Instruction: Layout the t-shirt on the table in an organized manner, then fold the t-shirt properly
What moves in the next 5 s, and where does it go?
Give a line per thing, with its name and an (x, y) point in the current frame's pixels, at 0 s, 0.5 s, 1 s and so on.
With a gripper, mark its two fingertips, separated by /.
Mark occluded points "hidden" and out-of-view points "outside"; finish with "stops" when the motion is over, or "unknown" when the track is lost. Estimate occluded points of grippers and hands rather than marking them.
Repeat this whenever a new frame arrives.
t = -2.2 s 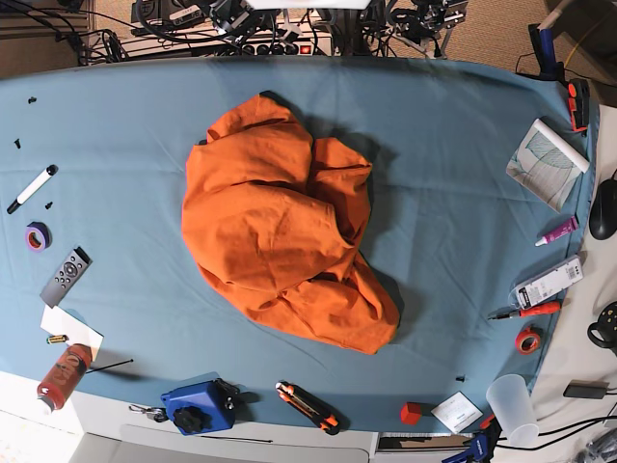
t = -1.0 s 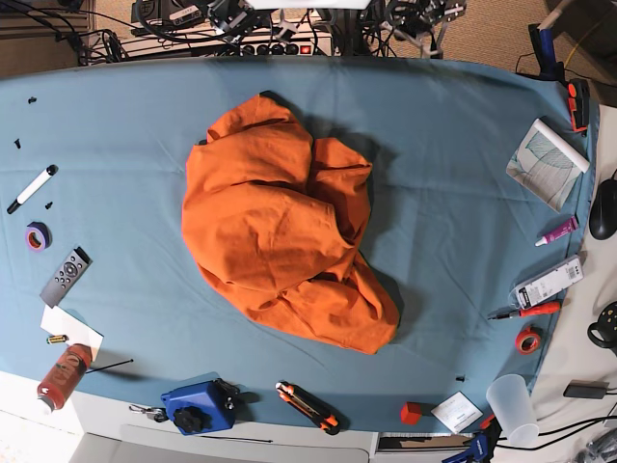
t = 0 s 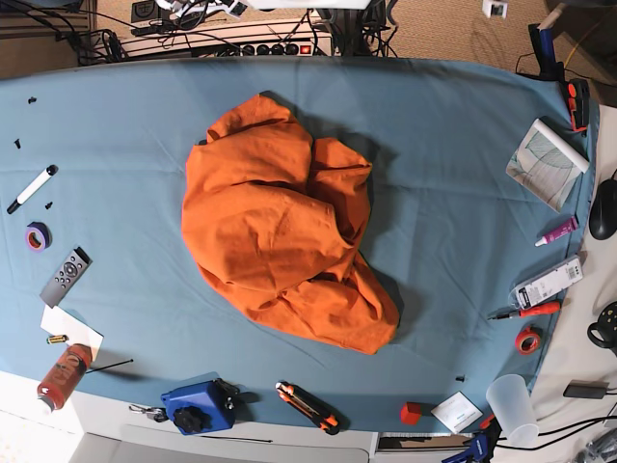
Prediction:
orange t-shirt: (284, 230) (284, 230) (284, 230) (284, 230) (284, 230) (285, 230) (285, 232) (284, 237) (282, 243) stops
robot's left gripper: outside outside (485, 10)/(484, 10) (467, 87)/(463, 85) (474, 143)/(453, 133) (479, 147)/(449, 133) (479, 156)/(449, 143) (479, 156)/(449, 143) (394, 157)/(367, 138) (364, 182)/(338, 168) (361, 182)/(341, 173)
robot's right gripper: outside outside (193, 33)/(192, 33) (184, 69)/(176, 76) (198, 96)/(180, 109) (250, 89)/(235, 104) (262, 94)/(261, 96) (198, 197)/(197, 198) (126, 194)/(125, 195) (129, 175)/(127, 175) (128, 175)/(127, 175)

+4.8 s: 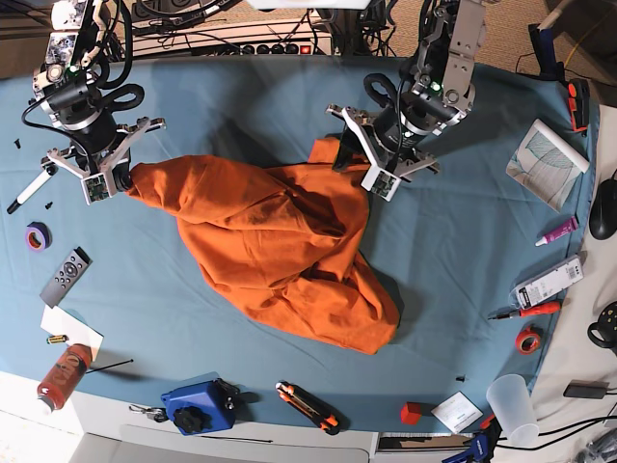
orange t-shirt: (281, 244) (279, 246) (329, 250) (356, 253) (356, 253) (356, 252) (354, 251) (354, 261) (338, 264) (318, 248) (290, 219)
robot's left gripper: (364, 187)/(338, 174) (351, 175)/(350, 174) (442, 228)/(440, 227) (493, 231)/(492, 231) (493, 229)/(491, 228) (493, 228)/(491, 228) (484, 227)/(482, 227) (484, 227)/(482, 227) (490, 225)/(488, 225) (464, 187)/(462, 187) (448, 131)/(447, 131)
robot's right gripper: (128, 175)/(127, 175) (128, 177)/(127, 177) (71, 267)/(70, 267) (57, 273)/(56, 273) (157, 243)/(140, 251) (279, 241)/(266, 259) (298, 215)/(287, 234) (287, 286)/(286, 287) (172, 332)/(170, 333) (105, 271)/(103, 271) (72, 181)/(70, 181)

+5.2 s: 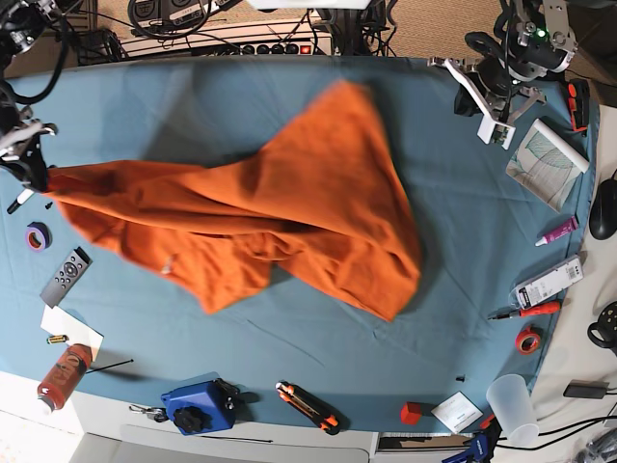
orange t-shirt: (277, 206) (274, 206) (273, 206) (273, 206) (273, 205) (277, 208) (298, 212) (326, 215) (318, 248) (298, 260) (316, 256)
robot's left gripper: (461, 117)/(459, 117) (442, 140)/(420, 129) (364, 111)/(336, 105) (339, 100)/(315, 98) (326, 103)/(324, 102) (391, 130)/(389, 130) (492, 164)/(490, 164) (580, 198)/(578, 199) outside outside outside
robot's right gripper: (50, 181)/(49, 181) (44, 189)/(43, 190) (44, 189)/(43, 189) (44, 188)/(43, 189) (44, 188)/(43, 188) (51, 195)/(50, 195) (50, 233)/(48, 234) (80, 246)/(78, 247) (31, 310)/(29, 310) (34, 364)/(32, 364) (52, 347)/(50, 347)

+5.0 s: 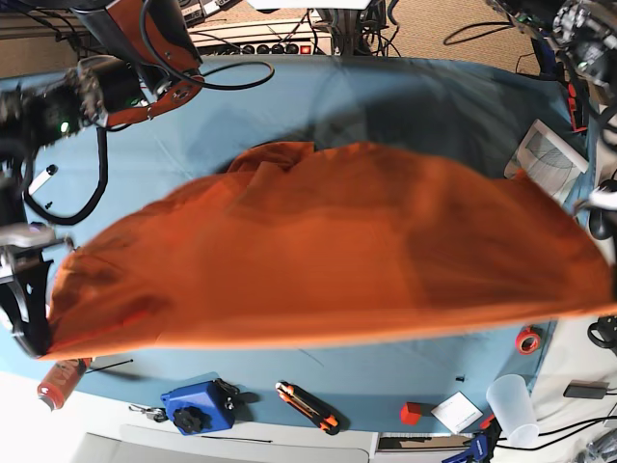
orange t-shirt: (316, 256) (300, 258) (301, 284) (304, 281) (307, 279) (307, 279) (307, 279) (307, 279) (307, 279) (307, 279) (303, 275)
robot's left gripper: outside (519, 343)/(517, 343) (475, 397)/(474, 396) (481, 410)/(451, 409) (466, 392)/(463, 392) (530, 315)/(529, 315) (592, 215)/(591, 215) outside outside outside outside
robot's right gripper: (52, 347)/(50, 347) (82, 332)/(81, 332) (106, 383)/(104, 383) (127, 398)/(108, 396) (123, 383)/(105, 380) (86, 303)/(70, 300) (130, 197)/(116, 198) (198, 138)/(185, 141) (271, 158)/(256, 163) (257, 166)/(256, 166) (246, 180)/(244, 180)

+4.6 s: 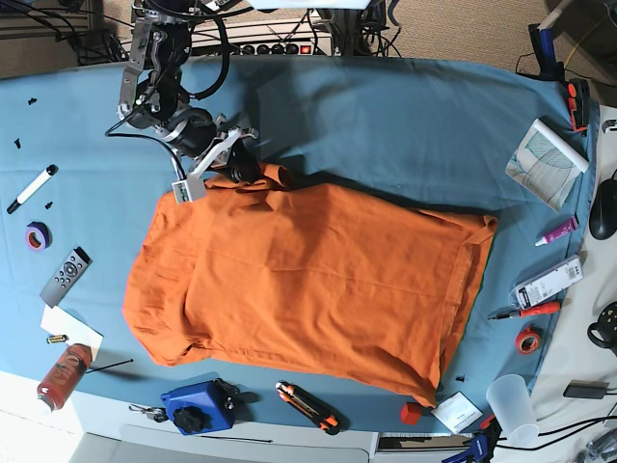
orange t-shirt: (307, 279) (302, 274) (298, 269) (296, 267) (296, 267) (296, 267) (297, 268) (299, 270) (301, 273) (300, 280) (299, 285)
robot's left gripper: outside outside (577, 169)/(576, 169) (484, 192)/(465, 185) (469, 214)/(449, 209) (482, 219)/(462, 215) (478, 201)/(476, 201) (502, 198)/(501, 198) (493, 232)/(492, 232) (489, 266)/(487, 266) (489, 266)/(487, 266)
robot's right gripper: (257, 166)/(256, 167) (240, 171)/(239, 172) (177, 135)/(175, 135) (165, 134)/(163, 134) (165, 132)/(163, 133) (161, 131)/(159, 132) (145, 156)/(143, 157) (149, 162)/(147, 163) (149, 223)/(147, 223) (163, 260)/(159, 260) (114, 299)/(102, 301)

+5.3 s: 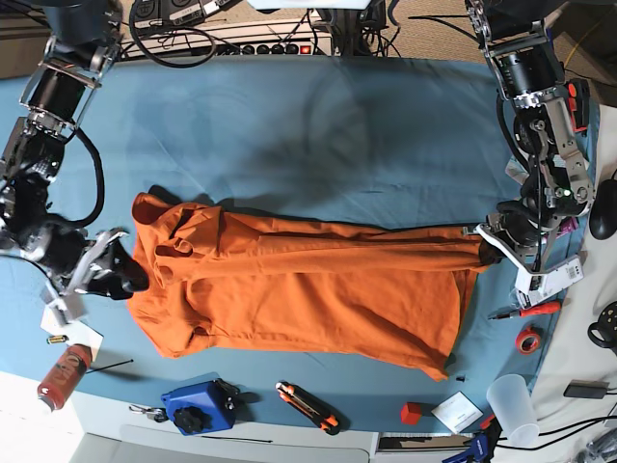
orange t-shirt: (299, 285) (299, 285) (299, 285) (299, 285) (300, 285) (304, 288) (308, 265) (313, 251) (319, 237) (323, 229) (323, 229)
robot's left gripper: (488, 265)/(487, 265) (488, 265)/(487, 265) (488, 265)/(487, 265) (488, 265)/(486, 265) (487, 265)/(486, 265) (471, 248)/(470, 248) (496, 196)/(494, 196) (522, 165)/(521, 165) stops
robot's right gripper: (149, 274)/(135, 282) (195, 231)/(183, 246) (192, 216)/(179, 230) (203, 217)/(190, 229) (187, 252)/(186, 252) (157, 243)/(156, 243) (167, 162)/(166, 163) (209, 108)/(208, 109) (207, 100)/(194, 112) (201, 123)/(186, 134) (236, 125)/(221, 139)

